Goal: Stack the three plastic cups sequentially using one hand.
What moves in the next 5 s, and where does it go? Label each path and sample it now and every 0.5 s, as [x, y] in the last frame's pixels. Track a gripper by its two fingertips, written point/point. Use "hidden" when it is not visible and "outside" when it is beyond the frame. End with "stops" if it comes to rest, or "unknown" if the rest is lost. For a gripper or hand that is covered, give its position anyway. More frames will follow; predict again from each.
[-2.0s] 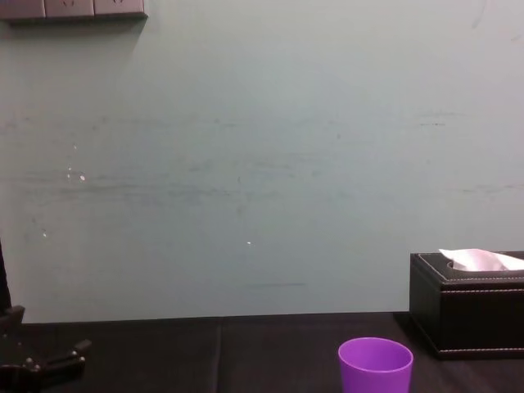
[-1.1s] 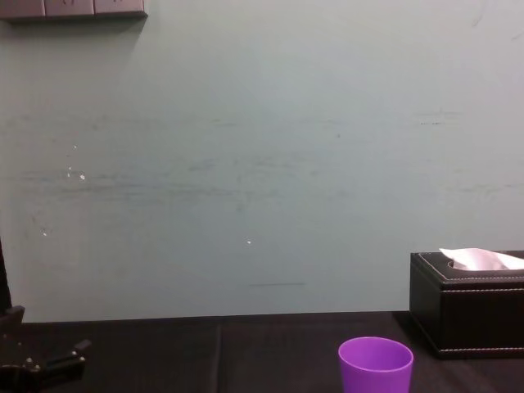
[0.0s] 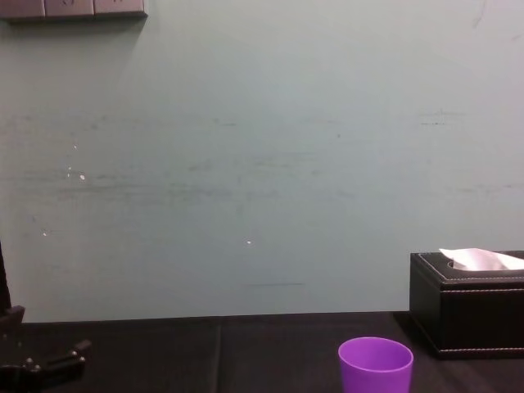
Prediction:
blue plastic cup: hidden hidden hidden [499, 381] [481, 339] [444, 308] [402, 291] [382, 306] [377, 322] [375, 351] [374, 376]
right gripper: outside outside outside outside [454, 325]/[485, 296] [425, 309]/[455, 283] [381, 291]/[412, 268] [361, 306]/[391, 282] [358, 325]/[388, 299] [356, 331]/[393, 300] [354, 332]/[399, 297]

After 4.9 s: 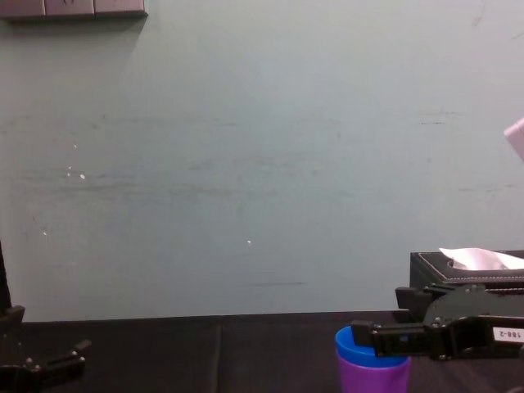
right gripper: [354, 332]/[399, 298] [357, 330]/[402, 295] [395, 338]/[428, 295] outside outside outside outside outside outside outside outside

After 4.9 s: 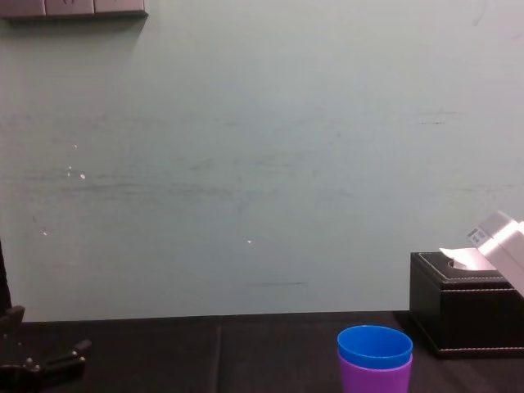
yellow-green plastic cup: hidden hidden [372, 356] [386, 291] [385, 270] [378, 283] [376, 302] [376, 317] [376, 332] [375, 347] [375, 362]
right gripper: outside outside [348, 361]/[383, 342] [360, 294]/[396, 268] [358, 271]/[394, 249] [353, 285]/[388, 263] [352, 305]/[386, 280] [352, 321]/[386, 295] [354, 322]/[388, 294] [357, 319]/[390, 288] [360, 316]/[393, 283]

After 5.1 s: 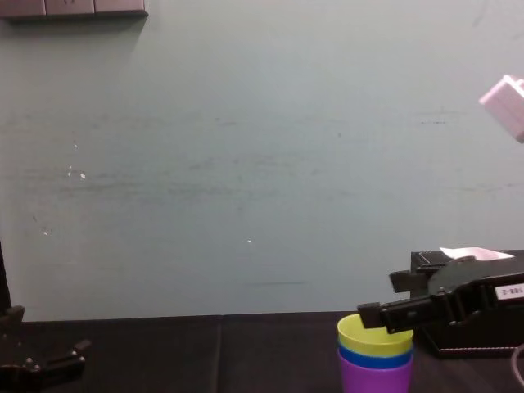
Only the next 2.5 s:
right gripper: [360, 315]/[393, 282] [426, 305]/[464, 276] [473, 319]/[511, 290] [487, 333]/[522, 303] stops

